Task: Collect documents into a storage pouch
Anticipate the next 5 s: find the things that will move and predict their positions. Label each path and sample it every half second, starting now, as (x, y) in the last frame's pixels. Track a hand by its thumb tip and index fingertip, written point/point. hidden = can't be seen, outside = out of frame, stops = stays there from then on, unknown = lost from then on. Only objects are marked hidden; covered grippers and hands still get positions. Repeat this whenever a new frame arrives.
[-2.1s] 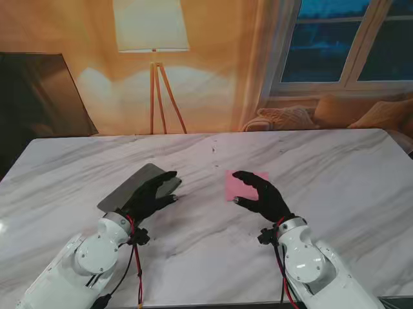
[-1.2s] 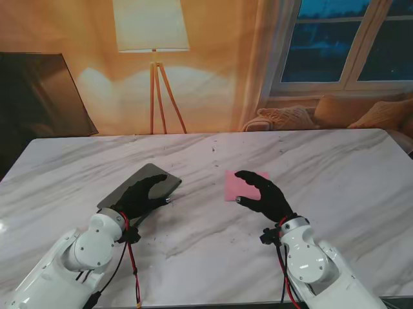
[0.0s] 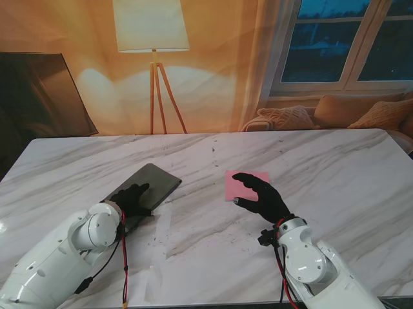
gray zippered pouch: (139, 194) (139, 194) (139, 194) (139, 194) (139, 194) (139, 194) (139, 193) (138, 194) (138, 193) (149, 196) (166, 200)
left robot hand: (153, 215)/(148, 185) (152, 214)/(149, 184) (152, 215)/(150, 185) (153, 218)/(152, 187) (150, 215)/(154, 187) (151, 212)/(157, 188) (148, 206)/(154, 191) (142, 203)/(146, 192) (138, 197)/(142, 190) (146, 194)/(151, 189) (160, 198)/(166, 192)

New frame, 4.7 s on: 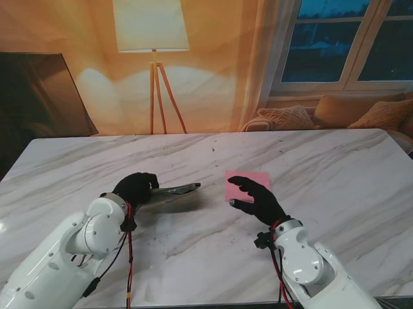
gray zippered pouch: (156, 197) (174, 202) (189, 206) (200, 210) stops
left robot hand: (152, 194)/(157, 189) (167, 200)/(173, 194) (179, 204)/(187, 197) (188, 205)/(197, 197) (194, 202)/(200, 193) (177, 190)/(180, 182) (148, 195)/(155, 183) (141, 211)/(148, 192) (150, 217)/(155, 195) (159, 210)/(167, 192) (163, 206)/(171, 193)
right robot hand: (230, 202)/(228, 180) (231, 208)/(227, 184) (228, 213)/(225, 191) (226, 215)/(225, 197) stops

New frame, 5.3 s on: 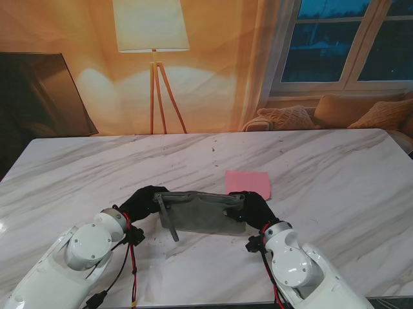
gray zippered pouch: (201, 212) (200, 205) (196, 200) (202, 192) (205, 195) stops
left robot hand: (164, 206)/(170, 194) (162, 196)/(170, 184) (164, 192)/(167, 180) (173, 186)/(172, 174) (177, 189)/(174, 174) (178, 192)/(177, 176) (179, 192)/(178, 175) (180, 192)/(179, 175) (181, 193)/(179, 176) (181, 194)/(179, 176) (183, 191)/(176, 175)
right robot hand: (225, 212)/(226, 196) (232, 206)/(234, 187) (245, 196)/(241, 180) (242, 188)/(237, 173) (216, 205)/(211, 192) (202, 214)/(196, 203) (193, 219)/(188, 208) (188, 224)/(182, 214) (187, 227)/(180, 221) (183, 232)/(176, 229) (190, 221)/(194, 217)

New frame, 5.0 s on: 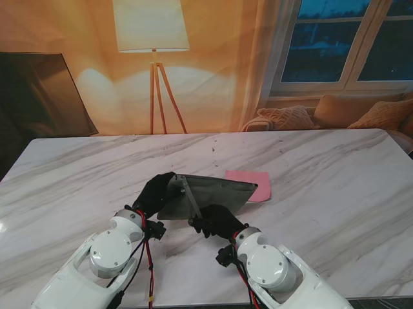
gray zippered pouch: (206, 197) (203, 201) (203, 205) (200, 208) (189, 207) (179, 205) (176, 205) (172, 204) (176, 204) (181, 204) (183, 202)
left robot hand: (183, 191)/(176, 175) (179, 197)/(174, 182) (179, 202)/(177, 187) (176, 204)/(169, 187) (167, 201)/(160, 184) (157, 198)/(149, 181) (153, 197)/(146, 180) (153, 196)/(145, 179) (157, 196)/(150, 178) (164, 194)/(157, 177) (166, 192)/(159, 175)
right robot hand: (190, 221)/(194, 217) (208, 197)/(212, 199) (220, 176)/(226, 183) (227, 165)/(236, 177) (239, 163)/(248, 176) (255, 168)/(265, 180) (262, 170)/(270, 182) (260, 173)/(263, 178) (251, 172)/(254, 167) (236, 179)/(237, 167) (221, 201)/(217, 184)

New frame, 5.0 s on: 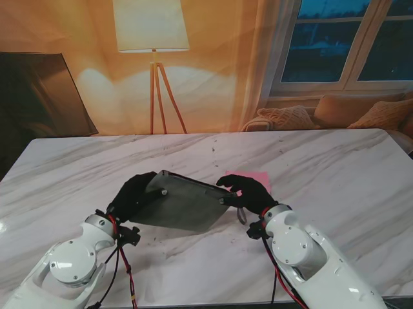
gray zippered pouch: (183, 202) (185, 203) (196, 207) (218, 201) (218, 205) (217, 208) (216, 209) (215, 211) stops
left robot hand: (166, 192)/(159, 175) (164, 192)/(157, 175) (159, 197)/(157, 184) (154, 190)/(161, 178) (163, 191)/(173, 181) (174, 181)/(180, 178) (182, 176)/(182, 173) (187, 178)/(181, 167) (191, 182)/(186, 171) (188, 191)/(184, 174) (177, 202)/(181, 187)
right robot hand: (221, 201)/(217, 184) (219, 206)/(219, 192) (228, 198)/(227, 185) (241, 195)/(242, 182) (241, 203)/(241, 189) (239, 208)/(240, 193) (238, 209)/(239, 195) (237, 211)/(237, 196) stops

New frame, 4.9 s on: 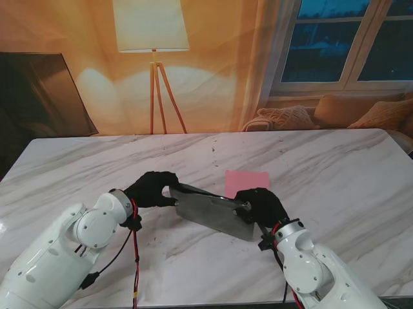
gray zippered pouch: (213, 212) (212, 213) (203, 209) (190, 203) (177, 202) (173, 201) (174, 202) stops
left robot hand: (177, 203)/(181, 186) (173, 201)/(180, 189) (164, 196)/(172, 186) (152, 192)/(162, 183) (138, 192)/(149, 183) (135, 192)/(145, 184) (136, 193)/(146, 184) stops
right robot hand: (234, 212)/(235, 198) (234, 212)/(235, 198) (234, 210)/(232, 194) (236, 203)/(233, 186) (243, 190)/(242, 175) (251, 190)/(253, 179) (261, 196)/(259, 184) (267, 200)/(261, 187) (266, 199)/(260, 186) (264, 196)/(259, 188) (263, 194)/(261, 189)

